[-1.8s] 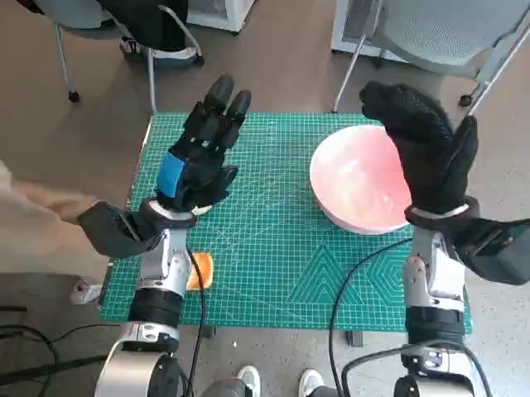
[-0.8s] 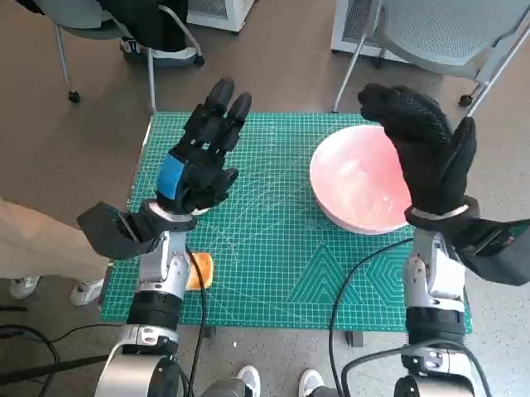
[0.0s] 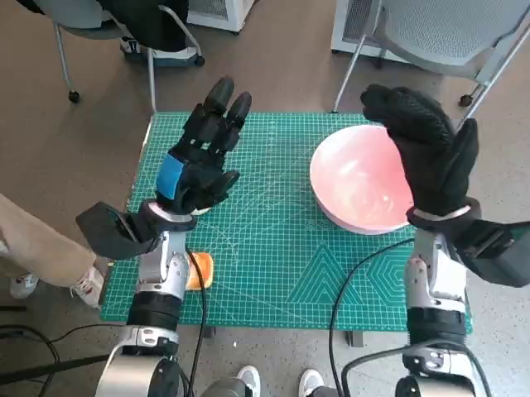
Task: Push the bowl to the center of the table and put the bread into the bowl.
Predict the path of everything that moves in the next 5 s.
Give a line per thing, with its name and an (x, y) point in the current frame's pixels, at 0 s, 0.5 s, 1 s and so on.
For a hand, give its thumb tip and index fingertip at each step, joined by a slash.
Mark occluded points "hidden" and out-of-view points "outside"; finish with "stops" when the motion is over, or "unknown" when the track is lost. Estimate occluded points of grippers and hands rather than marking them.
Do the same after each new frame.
pink bowl: (371, 180) (371, 180) (371, 180) (371, 180) (371, 180) (371, 180) (371, 180) (370, 180) (367, 181) (357, 181) (346, 182)
left robot hand: (238, 175)/(247, 95) (238, 176)/(246, 98) (238, 177)/(246, 101) (237, 178)/(245, 102) (234, 178)/(242, 102) (231, 178)/(239, 103) (229, 178)/(236, 103) stops
right robot hand: (471, 122)/(372, 88) (506, 99)/(413, 70) (527, 88)/(448, 66) (528, 93)/(474, 82) (522, 102)/(472, 95) (516, 113)/(469, 109) (513, 121)/(468, 118) (506, 127)/(463, 124) (493, 131)/(451, 128) (476, 135)/(436, 133) (460, 136)/(422, 135)

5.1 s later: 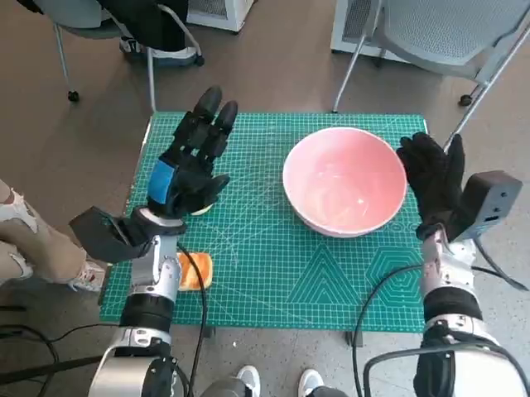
pink bowl: (344, 182) (331, 184) (319, 186) (308, 188) (301, 190) stops
left robot hand: (228, 178)/(234, 103) (228, 178)/(234, 104) (228, 179)/(234, 104) (227, 179)/(233, 104) (226, 179)/(233, 104) (226, 179)/(231, 105) (225, 180)/(230, 105) (225, 180)/(232, 105) (224, 182)/(231, 104) (182, 223)/(201, 126) (150, 269)/(180, 165)
right robot hand: (457, 136)/(419, 135) (440, 136)/(403, 136) (426, 136)/(391, 135) (416, 133)/(379, 131) (408, 128)/(372, 127) (413, 121)/(374, 120) (435, 100)/(387, 88) (427, 106)/(363, 82) (420, 113)/(347, 90) (420, 116)/(345, 93) (416, 118)/(341, 94)

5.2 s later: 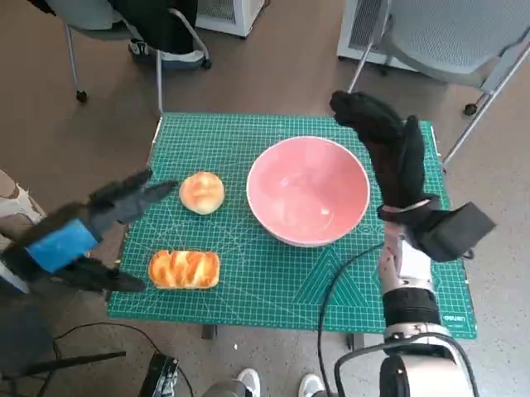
long striped bread: (177, 271) (177, 271) (177, 271) (177, 271) (177, 271) (177, 271) (178, 270) (177, 263) stops
left robot hand: (143, 286)/(176, 184) (156, 299)/(184, 210) (174, 306)/(203, 224) (179, 305)/(207, 227) (181, 302)/(207, 228) (182, 300)/(208, 232) (183, 294)/(207, 233) (184, 284)/(207, 230) (184, 280)/(208, 234) (184, 281)/(210, 242) (185, 279)/(213, 243)
right robot hand: (412, 118)/(338, 94) (412, 117)/(337, 94) (414, 117)/(339, 95) (419, 117)/(342, 95) (421, 116)/(343, 94) stops

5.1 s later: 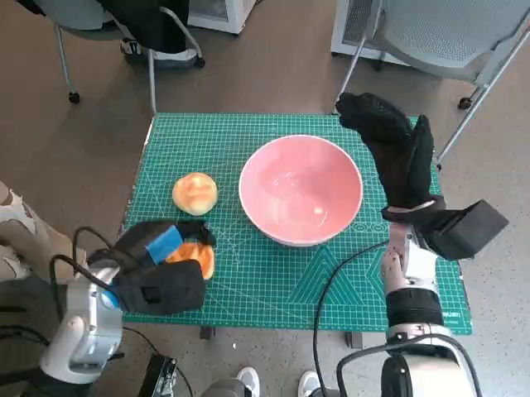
long striped bread: (178, 260) (178, 211) (195, 165) (234, 151) (278, 145) (295, 146) (290, 173) (300, 190) stops
left robot hand: (185, 279)/(214, 242) (186, 236)/(217, 193) (206, 192)/(237, 143) (245, 176)/(276, 133) (288, 167)/(319, 132) (305, 165)/(336, 134) (307, 168)/(338, 131) (306, 170)/(339, 121) (284, 167)/(326, 99) (225, 170)/(253, 82) (188, 199)/(207, 106)
right robot hand: (423, 118)/(344, 96) (423, 117)/(344, 97) (424, 117)/(346, 97) (431, 122)/(352, 100) (438, 129)/(360, 105) (445, 134)/(368, 107) (446, 134)/(370, 106) (444, 134)/(368, 106) (440, 134)/(365, 107) (444, 133)/(366, 104) (439, 134)/(361, 107)

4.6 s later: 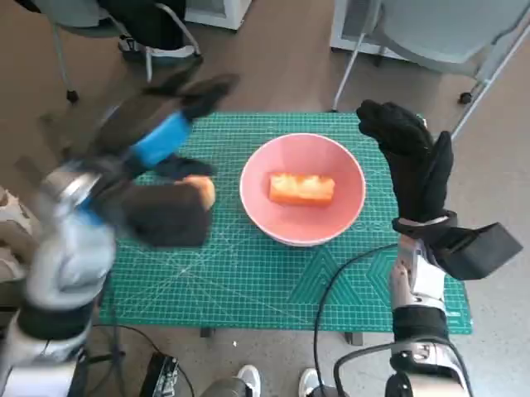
left robot hand: (212, 170)/(236, 79) (182, 206)/(200, 112) (192, 210)/(214, 123) (202, 209)/(221, 136) (202, 208)/(214, 143) (203, 208)/(210, 149) (206, 215)/(214, 158) (208, 221)/(218, 166) (205, 215)/(216, 167) (200, 208)/(213, 166) (197, 205)/(212, 164)

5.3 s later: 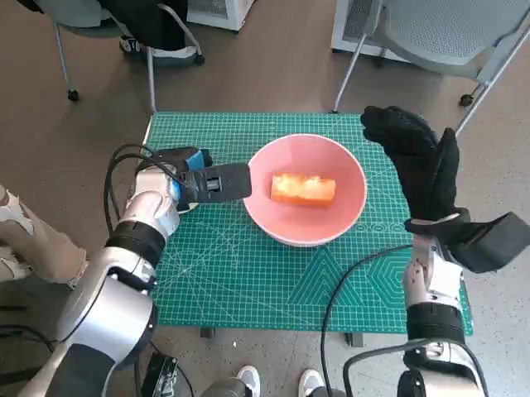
round bread bun: (188, 189) (187, 175) (197, 139) (210, 124) (236, 131) (272, 151) (285, 159) (287, 170) (294, 187) (301, 204) (307, 218)
left robot hand: (194, 203)/(210, 163) (189, 197)/(206, 147) (205, 160)/(222, 118) (219, 148)/(241, 113) (240, 157)/(267, 121) (273, 176)/(304, 146) (287, 184)/(317, 158) (293, 194)/(329, 146) (283, 174)/(301, 107) (273, 155)/(273, 68) (265, 140)/(251, 36)
right robot hand: (449, 131)/(369, 109) (446, 129)/(367, 108) (443, 128)/(364, 106) (442, 128)/(362, 107) (439, 129)/(361, 108) (439, 130)/(360, 108) (444, 131)/(365, 108) (450, 130)/(371, 104) (453, 125)/(368, 97) (455, 119)/(365, 89) (456, 115)/(363, 84)

